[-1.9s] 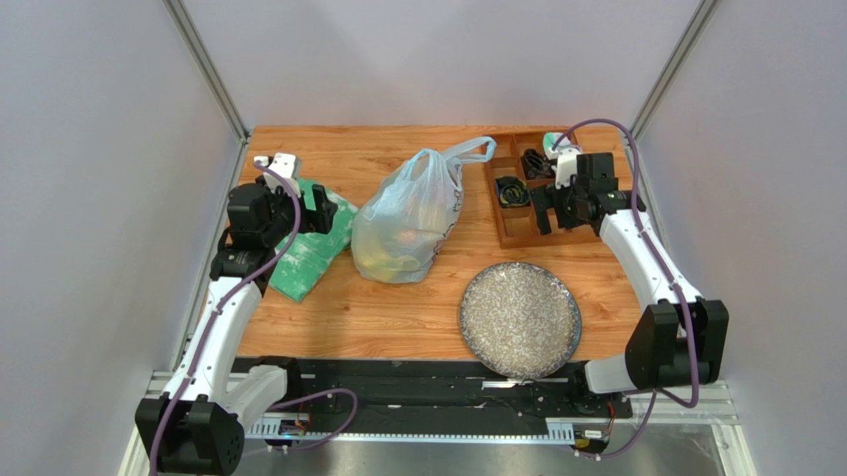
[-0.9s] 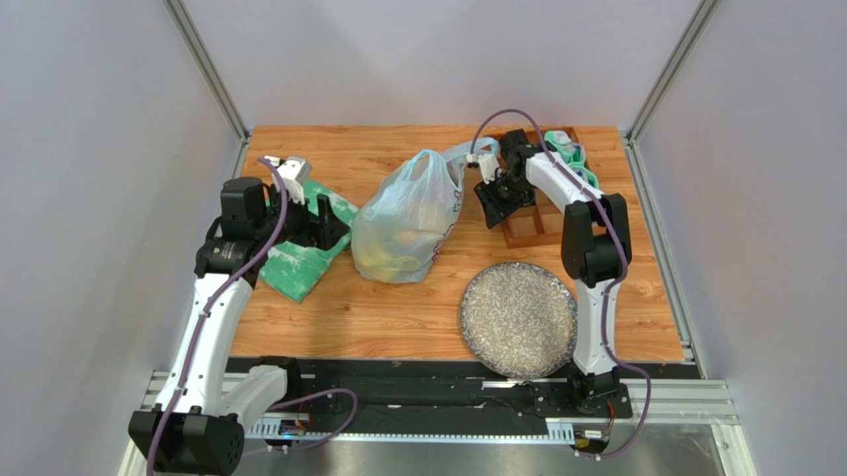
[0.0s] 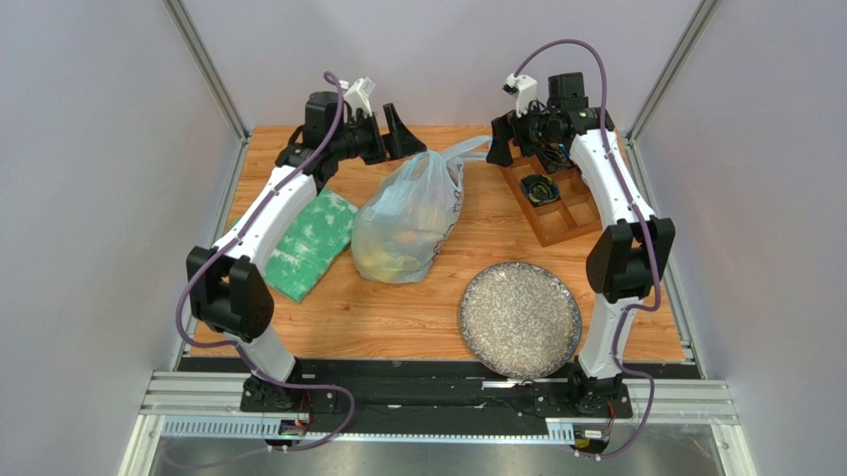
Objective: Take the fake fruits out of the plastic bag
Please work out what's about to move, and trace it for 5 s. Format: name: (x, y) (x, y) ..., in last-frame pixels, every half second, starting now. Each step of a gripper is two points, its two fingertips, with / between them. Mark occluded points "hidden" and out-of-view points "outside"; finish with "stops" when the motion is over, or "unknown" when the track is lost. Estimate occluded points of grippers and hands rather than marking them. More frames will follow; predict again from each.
light blue plastic bag: (409, 217) (410, 216) (415, 162) (439, 143) (431, 200) (426, 201) (425, 202) (418, 211) (422, 221) stops
yellow bell pepper: hidden hidden hidden (437, 149) (426, 226) (431, 224) (429, 233) (431, 233) (430, 240) (427, 241) hidden
orange fruit: hidden hidden hidden (457, 140) (420, 170) (421, 169) (421, 169) (421, 171) hidden hidden hidden
yellow lemon: hidden hidden hidden (483, 145) (472, 167) hidden (474, 168) hidden (475, 177) stops
robot's left gripper: (403, 152)/(426, 147) (433, 158)/(453, 150) (416, 69)/(416, 69) (392, 137)/(392, 137) (381, 229)/(381, 229) (379, 228)/(379, 228) (378, 230)/(378, 230) (375, 264)/(375, 264) (369, 293)/(369, 293) (373, 283)/(376, 284) (374, 280)/(377, 281)
robot's right gripper: (490, 159)/(515, 144) (484, 144)/(505, 135) (489, 83)/(489, 83) (512, 118)/(512, 118) (501, 216)/(521, 206) (456, 202)/(463, 192) (440, 285)/(446, 276) (440, 225)/(448, 215) (434, 247)/(450, 229) (421, 250)/(449, 230) (423, 253)/(443, 241)

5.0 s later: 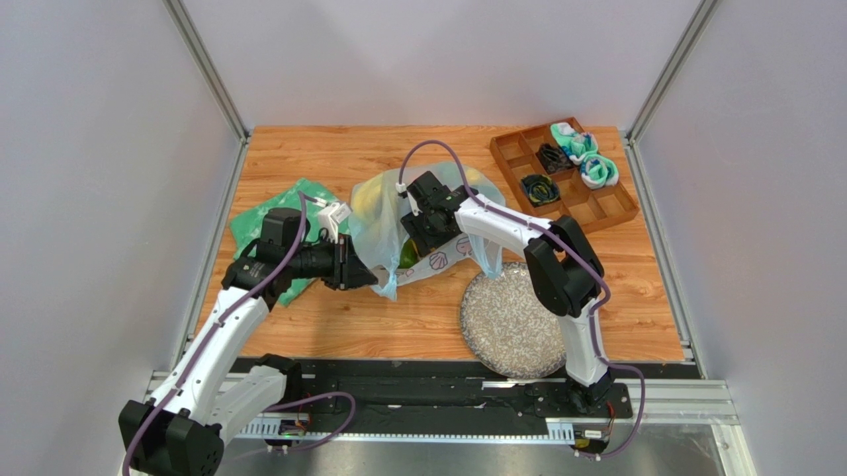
yellow bell pepper: hidden (420, 230) (516, 216) (540, 276) (547, 292) stops
robot's left gripper: (374, 278)/(378, 280) (375, 265)/(378, 266) (379, 244)/(380, 244) (378, 244)/(380, 244) (372, 249)/(379, 250) (365, 259)/(381, 266) (381, 276)/(395, 280) (386, 270)/(386, 270) (394, 243)/(394, 243) (397, 221)/(397, 221) (394, 208)/(394, 208)
robot's right gripper: (424, 252)/(441, 241) (424, 240)/(440, 223) (516, 233)/(534, 214) (552, 309)/(564, 287) (545, 304)/(559, 275) (524, 264)/(544, 230) (473, 266)/(491, 237) (511, 211)/(511, 211) (493, 203)/(508, 183) (459, 228)/(457, 211) (458, 210)/(453, 186)

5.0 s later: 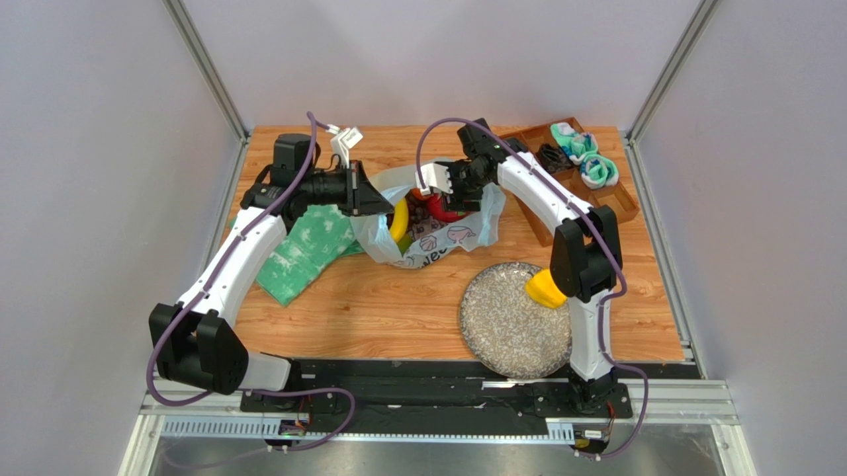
robot's right gripper: (458, 210)/(453, 186) (458, 221)/(450, 197) (482, 201)/(476, 180) (489, 196)/(485, 175) (479, 182)/(478, 180) (471, 185)/(471, 185) (468, 204)/(467, 185) (486, 199)/(485, 181) (476, 207)/(474, 191) (472, 208)/(472, 208) (461, 167)/(461, 167)

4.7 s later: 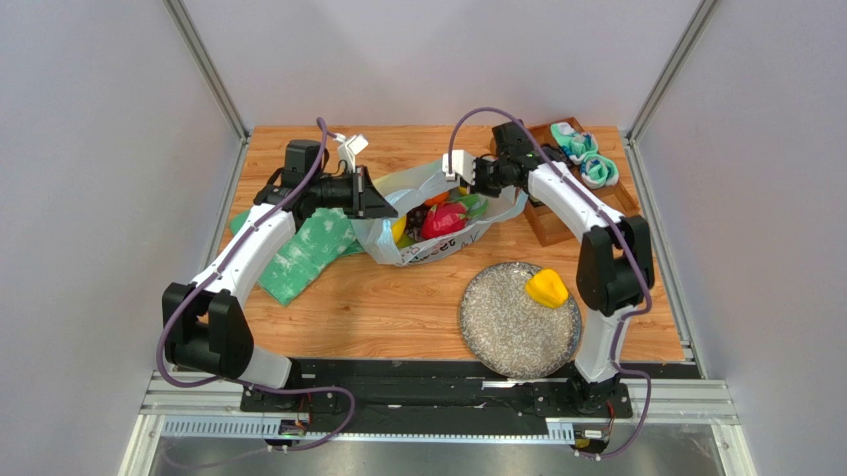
robot's right gripper: (469, 189)/(469, 189) (459, 200)/(460, 181) (474, 215)/(468, 188) (473, 207)/(469, 197) (464, 184)/(464, 184) (444, 197)/(444, 196) (419, 255)/(419, 253) (448, 205)/(449, 193) (474, 211)/(470, 187) (474, 216)/(462, 196) (471, 200)/(471, 200)

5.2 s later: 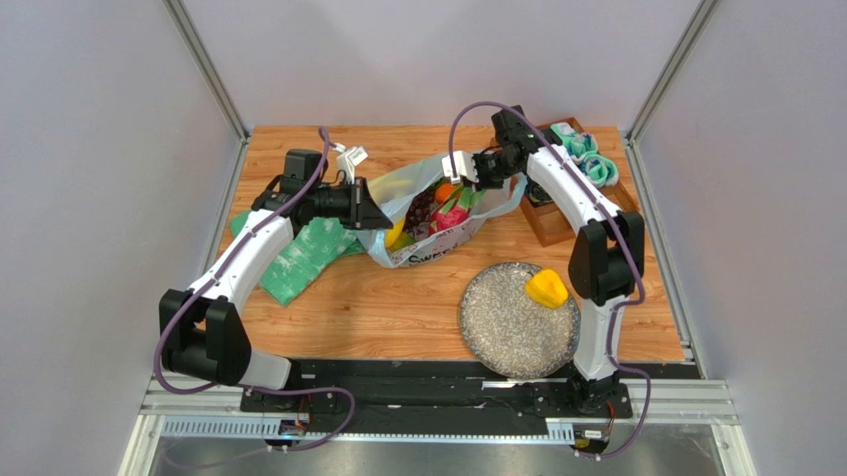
robot's right gripper: (469, 186)/(469, 186) (463, 180)/(463, 180) (476, 200)/(475, 196) (491, 211)/(486, 191) (484, 201)/(483, 201) (471, 172)/(471, 172) (475, 214)/(474, 188) (480, 216)/(474, 190) (470, 215)/(469, 210) (469, 196)/(469, 191) (464, 179)/(464, 174)

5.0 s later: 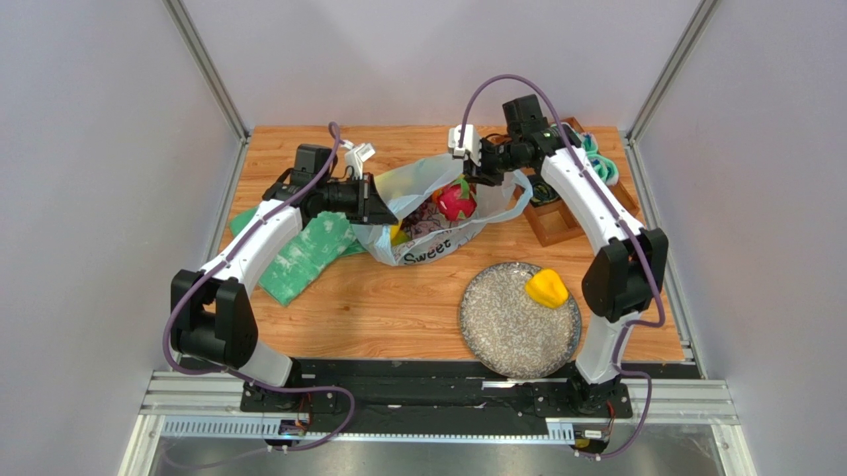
red dragon fruit: (457, 201) (441, 255) (441, 256) (439, 260) (438, 262) (439, 263) (445, 257) (464, 240) hidden (503, 263) (507, 281)
robot's left gripper: (398, 221)/(398, 221) (397, 221)/(397, 221) (394, 226)/(394, 226) (384, 225)/(384, 225) (379, 235)/(379, 235) (378, 233)/(378, 233) (377, 231)/(377, 231) (376, 225)/(376, 225) stops
robot's right gripper: (464, 181)/(464, 176) (482, 190)/(482, 181) (449, 270)/(443, 249) (429, 280)/(421, 266) (440, 280)/(434, 269) (440, 275)/(440, 274) (428, 255)/(428, 255) (442, 244)/(442, 244) (502, 309)/(502, 308) (494, 302)/(494, 301) (489, 309)/(481, 291)

